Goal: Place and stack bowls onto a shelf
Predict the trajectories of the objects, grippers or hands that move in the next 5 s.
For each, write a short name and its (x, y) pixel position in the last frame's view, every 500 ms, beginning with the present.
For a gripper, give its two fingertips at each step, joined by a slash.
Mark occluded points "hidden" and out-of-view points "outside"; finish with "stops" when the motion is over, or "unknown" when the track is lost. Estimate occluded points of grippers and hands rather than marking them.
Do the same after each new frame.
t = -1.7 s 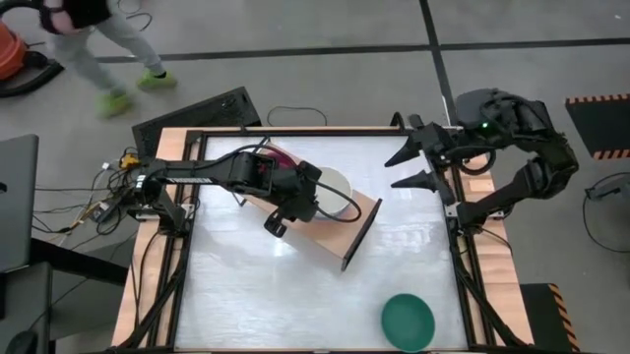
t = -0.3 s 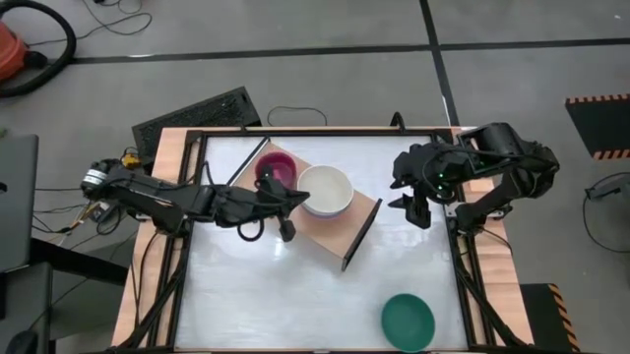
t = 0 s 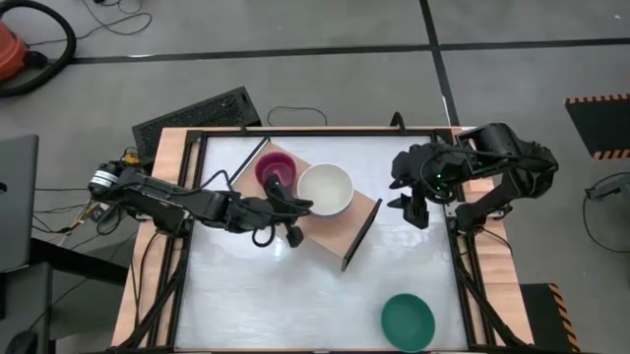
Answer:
green bowl: (408, 323) (408, 323) (408, 323) (408, 323) (407, 319) (397, 319) (384, 265) (360, 240) (347, 237) (345, 237) (342, 241)
robot's left gripper: (313, 202)/(313, 202) (310, 204)/(310, 204) (299, 212)/(299, 225) (299, 210)/(299, 228) (298, 211)/(298, 229) (299, 213)/(298, 232) (297, 195)/(296, 215) (299, 188)/(298, 206) (303, 211)/(296, 223) (305, 218)/(299, 228) (312, 222)/(304, 229)
robot's right gripper: (389, 205)/(391, 189) (393, 231)/(401, 218) (417, 285)/(428, 274) (418, 304)/(429, 294) (424, 307)/(427, 305) (413, 311)/(414, 311) (400, 244)/(400, 244) (374, 223)/(374, 223) (359, 221)/(359, 220) (358, 220)/(358, 219) (353, 229)/(353, 229)

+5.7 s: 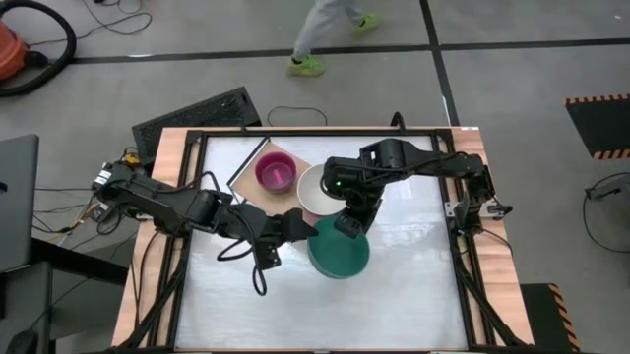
green bowl: (339, 247) (337, 248) (332, 250) (324, 254) (328, 240) (318, 182) (322, 183) (325, 184) stops
robot's left gripper: (317, 236)/(308, 239) (316, 236)/(309, 236) (310, 236)/(310, 236) (308, 240)/(308, 240) (308, 232)/(308, 232) (298, 190)/(298, 190) (301, 177)/(301, 177) (300, 180)/(300, 180) (303, 179)/(300, 179) (295, 157)/(293, 159) (226, 113)/(229, 121)
robot's right gripper: (351, 231)/(352, 230) (349, 231)/(350, 230) (346, 232)/(348, 230) (334, 234)/(338, 228) (324, 210)/(327, 204) (353, 156)/(355, 150) (395, 151)/(397, 145) (398, 156)/(400, 149) (390, 160)/(394, 152) (346, 151)/(349, 140) (290, 172)/(292, 164)

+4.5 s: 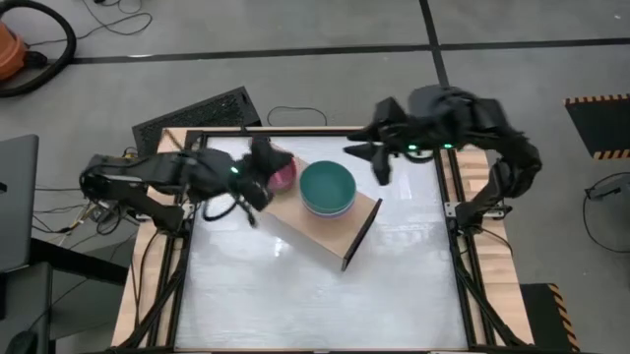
robot's left gripper: (295, 157)/(293, 159) (226, 113)/(229, 121) (207, 117)/(208, 125) (222, 128)/(224, 135) (229, 132)/(230, 139) (229, 133)/(231, 140) (230, 132)/(231, 139) (223, 144)/(223, 151) (217, 167)/(217, 172) (233, 192)/(233, 196) (247, 210)/(247, 214)
robot's right gripper: (346, 151)/(349, 140) (290, 172)/(292, 164) (359, 136)/(359, 136) (340, 167)/(340, 165) (297, 187)/(297, 186) (298, 194)/(298, 193) (321, 171)/(321, 169) (418, 165)/(418, 163) (428, 181)/(428, 180) (401, 197)/(401, 196) (394, 205)/(394, 203)

